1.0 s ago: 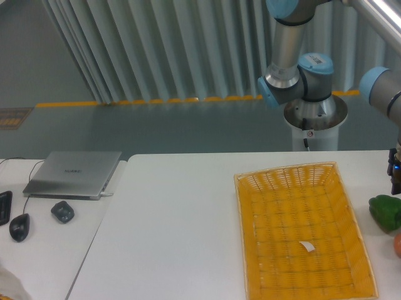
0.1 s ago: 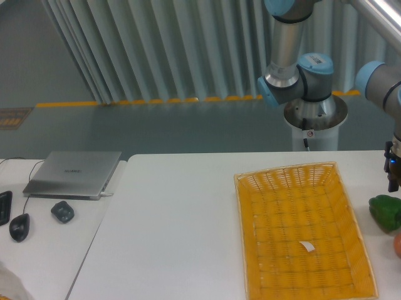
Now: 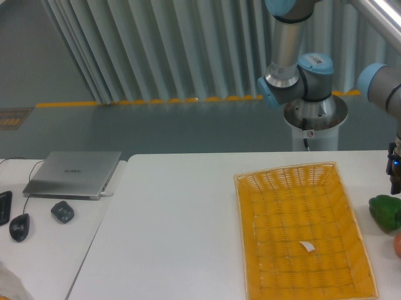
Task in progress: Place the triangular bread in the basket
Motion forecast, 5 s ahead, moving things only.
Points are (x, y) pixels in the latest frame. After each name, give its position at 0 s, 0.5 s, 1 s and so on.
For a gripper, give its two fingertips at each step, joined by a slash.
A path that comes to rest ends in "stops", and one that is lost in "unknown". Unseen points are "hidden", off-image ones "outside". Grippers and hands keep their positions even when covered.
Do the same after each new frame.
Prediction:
triangular bread: hidden hidden hidden hidden hidden hidden hidden hidden (322, 234) (305, 252) (308, 263)
gripper: outside/(394, 191) outside outside outside outside outside outside outside (367, 211)/(358, 204) (311, 243)/(302, 235) (311, 247)/(288, 228)

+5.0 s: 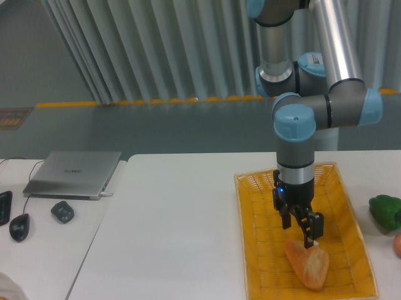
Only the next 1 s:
gripper: (311, 247)/(288, 228) (323, 229)/(298, 211) (358, 212)/(339, 190)

